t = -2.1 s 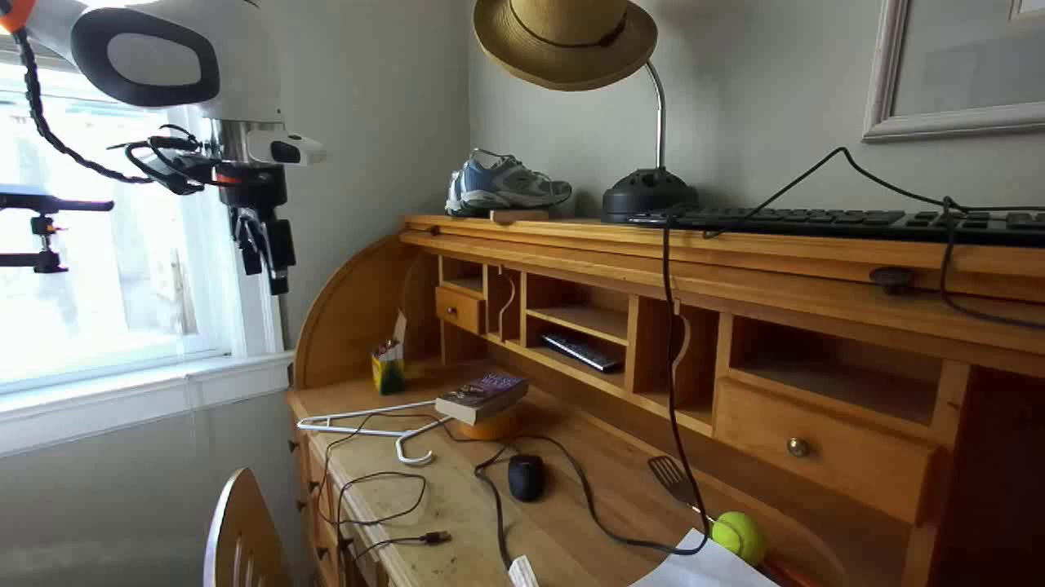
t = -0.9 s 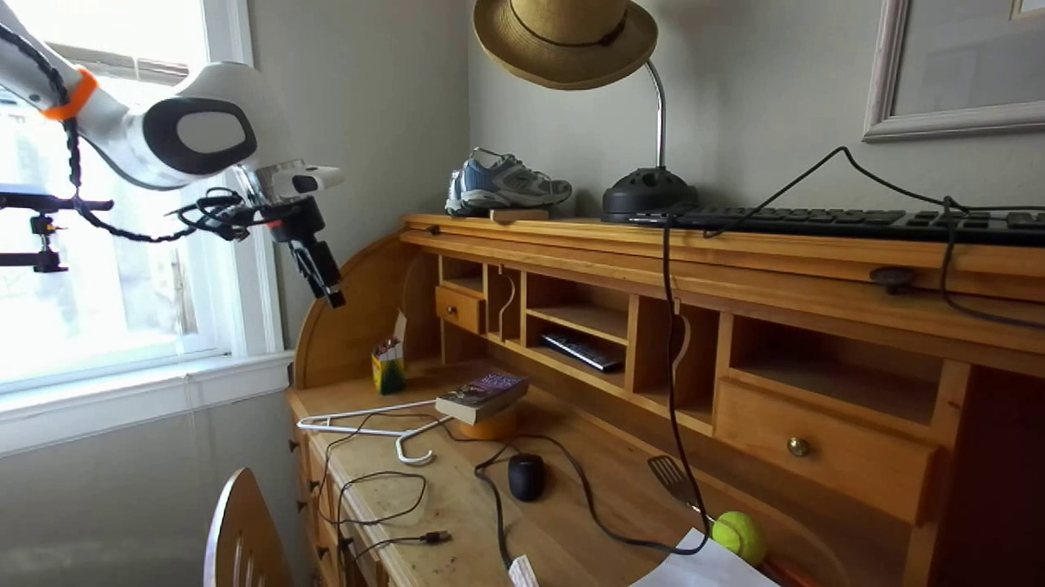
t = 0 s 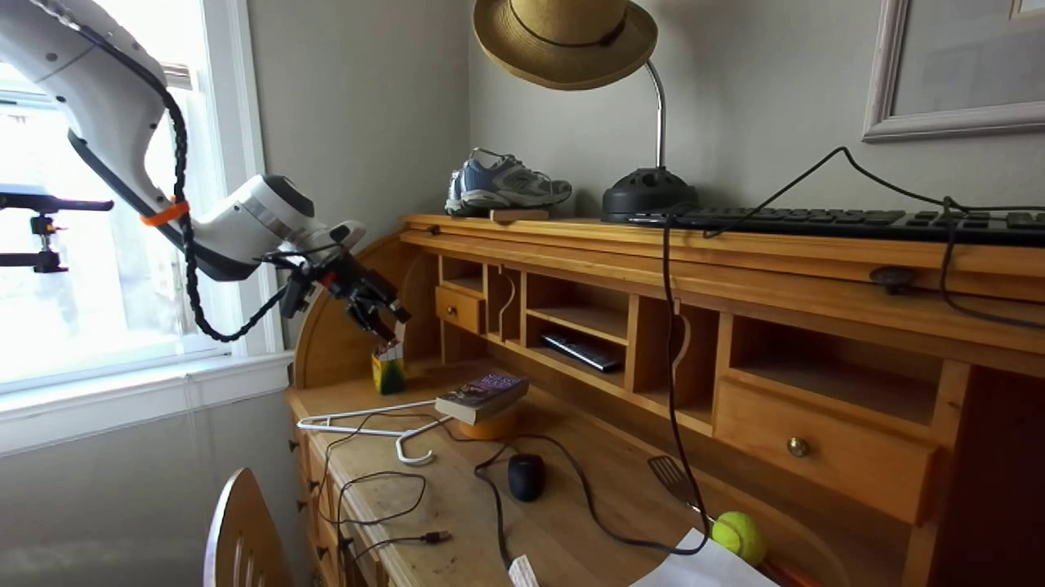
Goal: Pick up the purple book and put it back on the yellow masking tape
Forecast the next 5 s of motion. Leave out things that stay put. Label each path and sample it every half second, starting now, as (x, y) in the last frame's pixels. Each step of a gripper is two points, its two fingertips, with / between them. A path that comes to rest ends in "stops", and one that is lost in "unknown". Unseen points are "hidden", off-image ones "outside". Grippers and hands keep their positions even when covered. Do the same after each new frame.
gripper: (409, 320)/(395, 338) (421, 351)/(407, 369) (423, 350)/(409, 367) (442, 351)/(427, 368) (453, 357)/(438, 374) (460, 358)/(448, 376) (467, 370)/(457, 390) (475, 374)/(466, 394) (481, 379)/(472, 398) (481, 385)/(476, 397) (482, 381)/(479, 388)

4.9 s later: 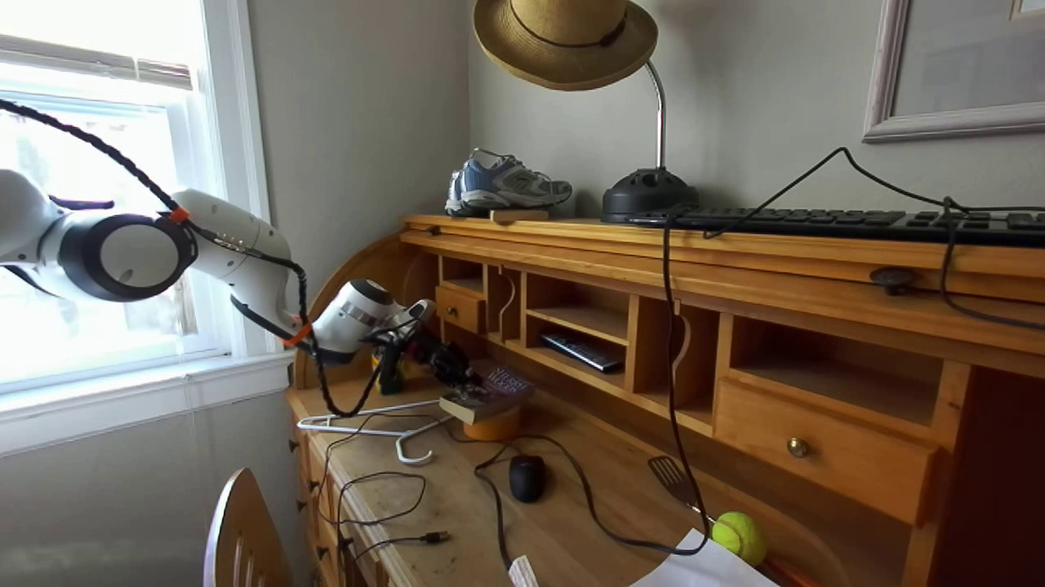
purple book: (487, 395) (487, 392) (477, 386) (463, 385) (457, 386) (454, 389) (450, 393) (445, 385) (438, 351) (438, 332) (446, 321)
gripper: (482, 382)/(478, 389) (482, 377)/(478, 384) (475, 368)/(471, 373) (461, 363)/(458, 367) (449, 367)/(447, 370) (447, 371)/(445, 373) (451, 386)/(448, 387) (451, 384)/(448, 386) (439, 343)/(437, 344) (438, 318)/(435, 318) (439, 323)/(434, 321)

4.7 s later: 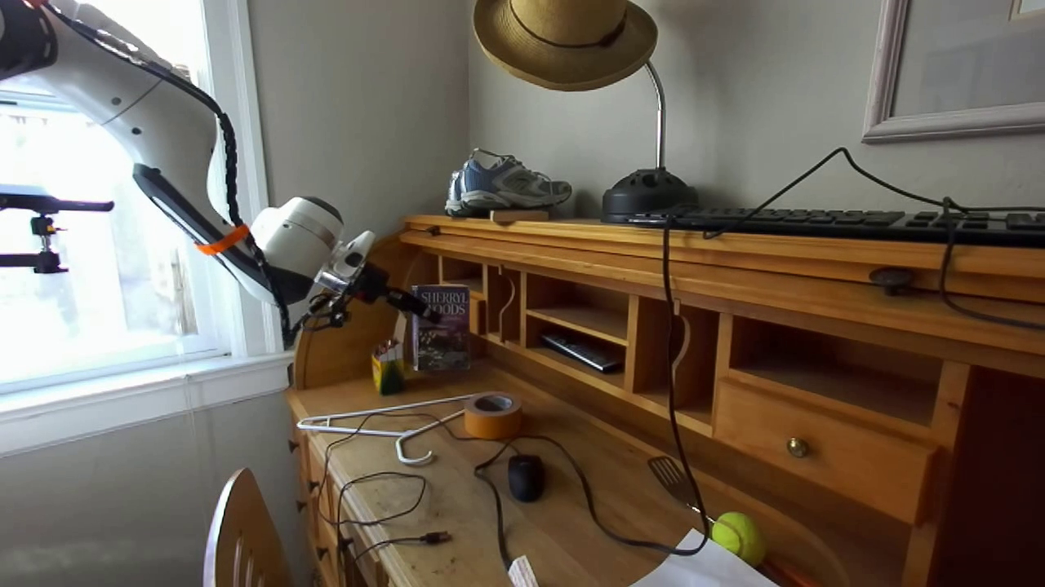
purple book: (439, 328) (449, 318) (459, 309) (469, 301) (474, 310) (475, 309) (473, 308) (455, 336) (448, 347) (454, 348) (466, 354)
gripper: (440, 319)/(437, 319) (441, 319)/(436, 316) (455, 300)/(449, 297) (469, 296)/(462, 294) (475, 305)/(468, 303) (474, 304)/(466, 302) (473, 302)/(465, 301) (461, 325)/(452, 325) (440, 350)/(431, 352) (453, 333)/(447, 339) (461, 342)/(457, 350)

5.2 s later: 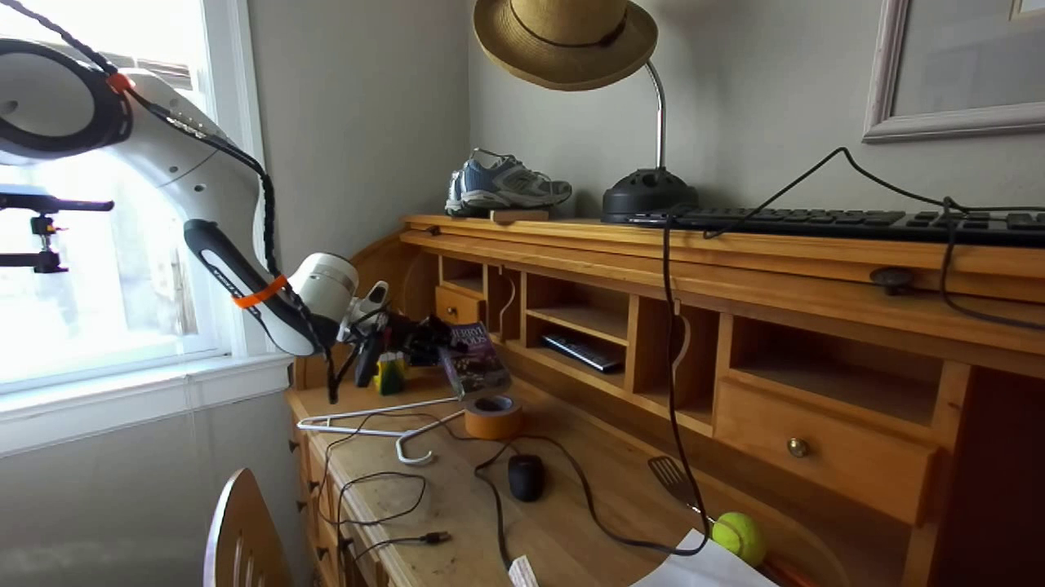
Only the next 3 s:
purple book: (472, 359) (484, 372) (487, 380) (488, 381) (487, 386) stops
gripper: (467, 348)/(463, 357) (477, 360)/(473, 370) (479, 367)/(475, 378) (481, 370)/(477, 381) (482, 370)/(475, 390) (473, 362)/(455, 397) (450, 355)/(420, 382)

